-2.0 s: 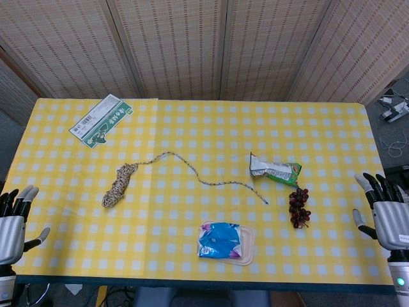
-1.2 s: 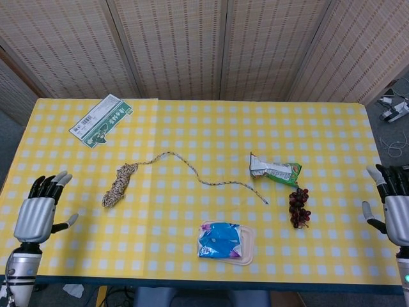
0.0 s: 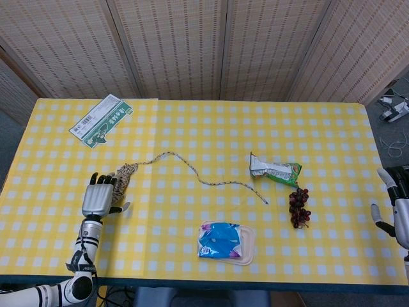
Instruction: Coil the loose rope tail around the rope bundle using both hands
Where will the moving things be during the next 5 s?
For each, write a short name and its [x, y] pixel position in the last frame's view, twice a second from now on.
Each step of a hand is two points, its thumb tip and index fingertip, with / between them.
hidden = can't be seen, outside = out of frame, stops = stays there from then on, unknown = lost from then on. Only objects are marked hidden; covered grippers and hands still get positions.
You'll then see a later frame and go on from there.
braided rope bundle with tail: [127, 179] [127, 179] [127, 179] [126, 178] [125, 176] [121, 174] [120, 171] [122, 165] [127, 162] [129, 166] [130, 168]
left robot hand: [128, 203]/[119, 176] [126, 202]/[115, 180] [127, 197]/[114, 181] [125, 194]/[112, 182] [123, 190]/[111, 182] [117, 189]/[108, 180] [114, 185]/[108, 174] [117, 179]/[112, 166] [127, 174]/[118, 161] [129, 178]/[119, 165] [130, 181]/[119, 167]
right robot hand: [374, 205]/[379, 169] [375, 205]/[380, 169] [377, 206]/[383, 169] [378, 206]/[384, 170] [378, 206]/[384, 169] [378, 206]/[384, 169] [378, 205]/[383, 169] [351, 201]/[354, 169] [289, 191]/[283, 170] [251, 187]/[243, 174] [238, 186]/[231, 176]

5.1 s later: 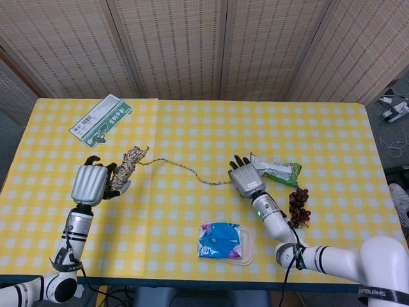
braided rope bundle with tail: [130, 169] [129, 170] [128, 171] [127, 171] [127, 170] [123, 164] [131, 153] [154, 159] [181, 176] [188, 178] [168, 164]
left robot hand: [130, 182]/[120, 168] [128, 183]/[118, 169] [127, 183]/[117, 169] [126, 183]/[117, 169] [125, 182]/[116, 169] [122, 176]/[113, 162] [132, 163]/[121, 150] [155, 169]/[146, 155] [182, 186]/[175, 169] [187, 194]/[179, 175] [168, 180]/[158, 163]
right robot hand: [236, 185]/[230, 177] [234, 184]/[229, 177] [231, 183]/[227, 176] [231, 182]/[227, 176] [232, 182]/[228, 177] [229, 179]/[226, 174] [208, 179]/[205, 173] [191, 169]/[187, 162] [182, 150]/[178, 141] [194, 140]/[192, 133] [212, 148]/[210, 141]

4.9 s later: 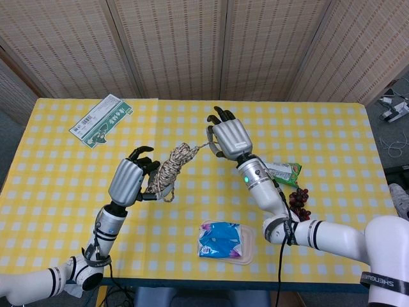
braided rope bundle with tail: [171, 168] [154, 146] [139, 134] [130, 129] [126, 130] [146, 152] [167, 178] [180, 180] [167, 168] [153, 153] [146, 150]
left robot hand: [172, 185]/[162, 168] [154, 162]/[141, 146] [139, 148]/[128, 132] [130, 137]/[118, 126] [128, 136]/[116, 127] [149, 160]/[138, 146] [171, 185]/[160, 167] [175, 196]/[167, 177] [166, 184]/[155, 164] [150, 166]/[139, 149] [138, 157]/[128, 143]
right robot hand: [210, 144]/[209, 137] [217, 162]/[215, 157] [217, 181]/[214, 176] [208, 196]/[204, 191] [199, 205]/[194, 201] [176, 182]/[171, 177] [168, 159]/[164, 153] [185, 146]/[183, 140] [196, 155]/[194, 148] [205, 168]/[203, 163] [214, 178]/[212, 172]

